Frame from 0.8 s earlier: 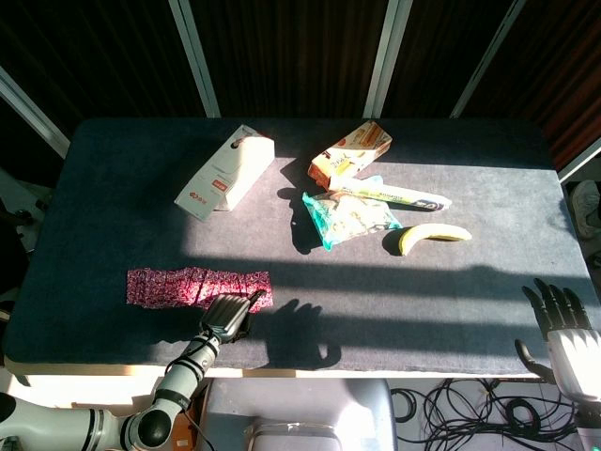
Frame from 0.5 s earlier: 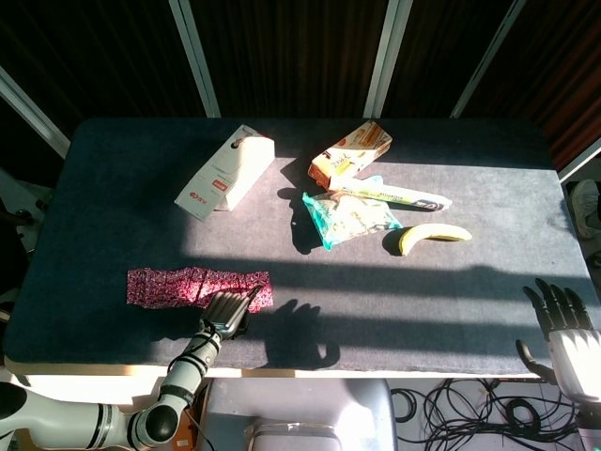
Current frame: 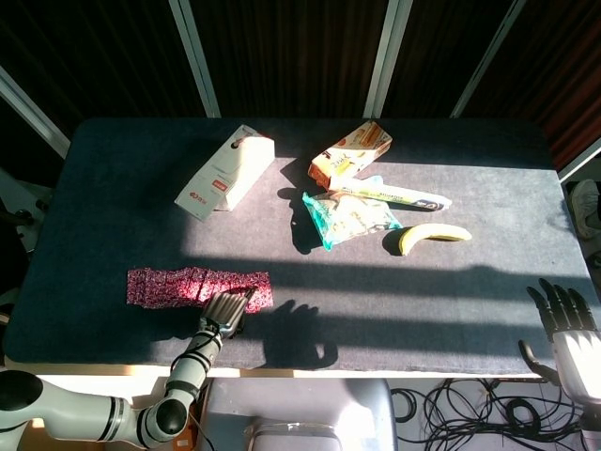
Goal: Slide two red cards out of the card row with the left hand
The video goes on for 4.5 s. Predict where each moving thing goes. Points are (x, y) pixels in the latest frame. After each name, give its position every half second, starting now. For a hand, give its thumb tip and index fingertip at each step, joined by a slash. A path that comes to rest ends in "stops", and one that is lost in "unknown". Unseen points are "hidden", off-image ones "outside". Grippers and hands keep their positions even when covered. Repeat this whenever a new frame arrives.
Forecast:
red patterned card: (258, 289) (270, 310) (277, 334) (278, 345) stops
red patterned card: (247, 293) (252, 293) (254, 293) (254, 293) (254, 293) (263, 298) (280, 303) (294, 307) stops
left hand: (240, 319)/(254, 289) (248, 340)/(266, 308) (254, 347)/(272, 317) (245, 329)/(260, 298) (238, 315)/(250, 287) (243, 321)/(259, 292) (257, 329)/(274, 298) (270, 332)/(287, 298) (237, 318)/(255, 279) (146, 337)/(153, 290)
right hand: (521, 342)/(528, 288) (525, 341)/(532, 287) (525, 341)/(534, 287) (525, 341)/(534, 287) (526, 341)/(535, 287) (526, 341)/(535, 287) (528, 341)/(538, 287) (530, 341)/(540, 287) (527, 343)/(535, 288) (515, 344)/(521, 291)

